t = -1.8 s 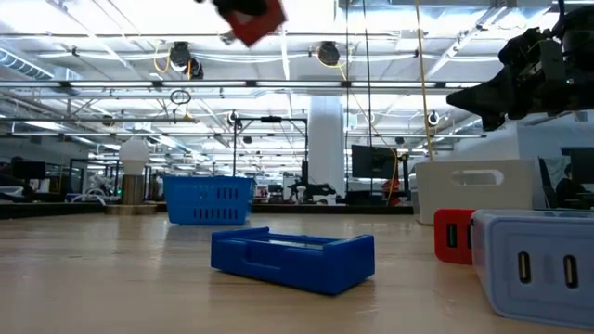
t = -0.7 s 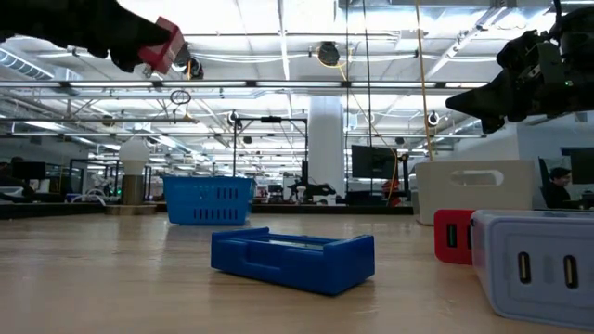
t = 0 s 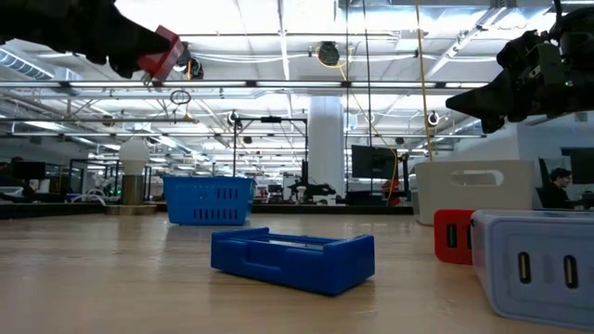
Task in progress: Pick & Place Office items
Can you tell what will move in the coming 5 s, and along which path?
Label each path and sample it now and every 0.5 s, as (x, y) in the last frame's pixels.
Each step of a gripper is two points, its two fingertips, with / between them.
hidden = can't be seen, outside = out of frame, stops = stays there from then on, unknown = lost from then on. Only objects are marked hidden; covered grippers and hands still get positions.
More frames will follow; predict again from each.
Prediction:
red USB charger: (162, 54) (162, 37) (186, 20) (194, 9) hidden hidden hidden hidden hidden hidden hidden
robot's left gripper: (179, 55)/(172, 43) (182, 40)/(172, 25) (205, 21)/outside (216, 7)/outside outside outside outside outside outside stops
robot's right gripper: (451, 132)/(451, 132) (450, 97)/(449, 97) (452, 62)/(451, 62) (431, 50)/(424, 47) (383, 37)/(380, 20) (341, 9)/outside outside outside outside outside outside

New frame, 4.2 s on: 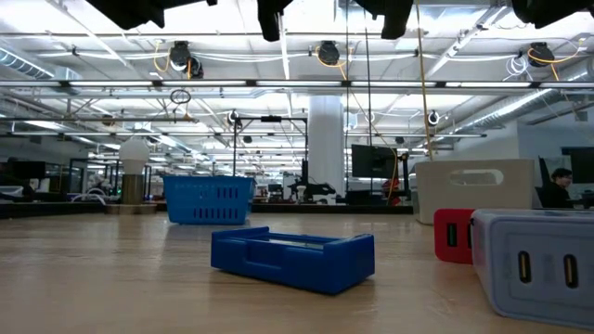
red USB charger: hidden hidden hidden hidden (317, 0) (332, 1) (396, 15) (448, 34) (450, 49) (442, 61) (448, 81)
robot's left gripper: outside outside outside outside outside outside (166, 37)/(150, 14) (161, 76)/(161, 75) (158, 105)/(158, 105) stops
robot's right gripper: outside outside outside outside outside (328, 5)/outside (402, 28)/(401, 27) (460, 42)/(447, 56) (463, 63)/(449, 76) (450, 67)/(440, 79) (435, 63)/(433, 73)

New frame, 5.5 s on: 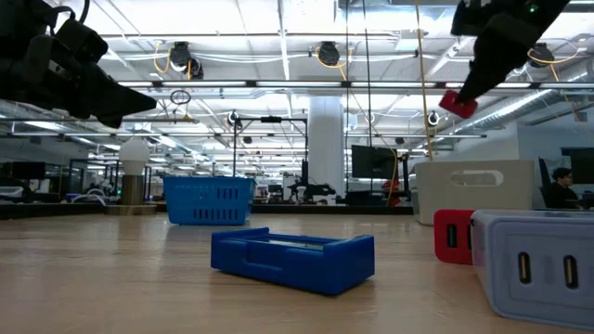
red USB charger: (459, 104) (462, 138) (465, 172) (467, 186) stops
robot's left gripper: (157, 104)/(156, 103) (157, 104)/(156, 103) (157, 104)/(156, 103) (157, 104)/(156, 103) (157, 108)/(156, 107) (156, 110)/(155, 109) (158, 113)/(157, 113) (156, 119)/(155, 118) (154, 122)/(153, 121) (158, 126)/(158, 125) (158, 129)/(158, 128)
robot's right gripper: (458, 106)/(458, 109) (461, 156)/(462, 152) (463, 192)/(461, 185) (457, 183)/(456, 175) (445, 55)/(443, 66) (465, 60)/(462, 64) (459, 90)/(459, 90) (460, 117)/(460, 117) (461, 123)/(461, 123) (463, 133)/(462, 134) (455, 99)/(454, 99)

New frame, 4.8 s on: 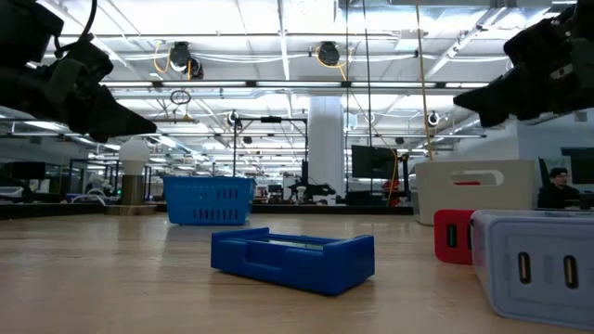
red USB charger: (477, 237) (477, 237) (477, 237) (477, 237) (477, 237) (477, 237) (466, 233) (461, 169) (457, 106) (452, 43) (451, 56)
robot's right gripper: (459, 123)/(458, 123) (432, 80)/(432, 80) (437, 93)/(410, 101) (508, 125)/(405, 135) (552, 249)/(428, 229) (556, 264)/(429, 243) (505, 259)/(441, 249) outside/(375, 11) (431, 7)/(418, 22) (455, 51)/(446, 62) (455, 65)/(447, 75)

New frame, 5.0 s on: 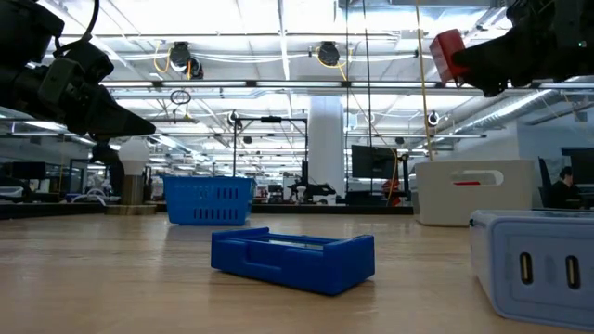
red USB charger: (451, 56) (441, 119) (455, 152) (466, 178) hidden hidden hidden hidden hidden hidden hidden
robot's left gripper: (155, 133)/(155, 132) (156, 131)/(156, 130) (156, 131)/(156, 130) (156, 131)/(156, 130) (156, 131)/(156, 130) (156, 132)/(155, 131) (156, 132)/(155, 131) (156, 132)/(155, 131) (155, 137)/(155, 137) (160, 118)/(159, 117) (231, 64)/(229, 62)
robot's right gripper: (455, 65)/(447, 75) (446, 126)/(447, 125) (457, 176)/(454, 175) (465, 191)/(458, 190) (437, 133)/(433, 140) (451, 53)/(448, 57) (465, 60)/(465, 60) (463, 88)/(463, 88) (461, 107)/(461, 107) (460, 99)/(460, 99) (460, 99)/(460, 99)

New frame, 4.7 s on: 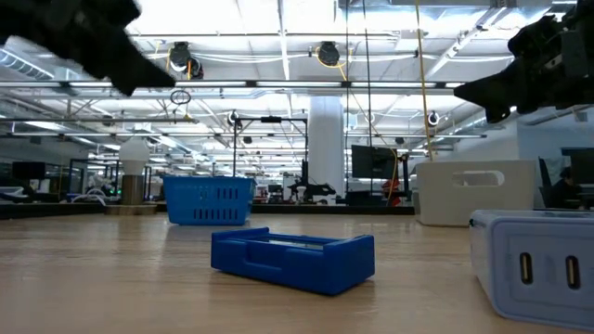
blue plastic staple box: (293, 260) (293, 260) (293, 260) (298, 258) (308, 254) (342, 244) (349, 245) (356, 247) (370, 245) (362, 227) (319, 216)
robot's left gripper: (176, 88)/(175, 87) (262, 81)/(260, 79) (302, 154)/(247, 137) (325, 248)/(255, 251) (300, 258)/(267, 263) (327, 240)/(294, 253) (357, 223)/(317, 242) (379, 196)/(315, 219) (384, 223)/(345, 238) (339, 231)/(337, 231) (283, 241)/(281, 242)
robot's right gripper: (460, 99)/(460, 99) (460, 99)/(460, 99) (460, 100)/(460, 100) (460, 100)/(460, 101) (459, 105)/(458, 105) (458, 106)/(458, 107) stops

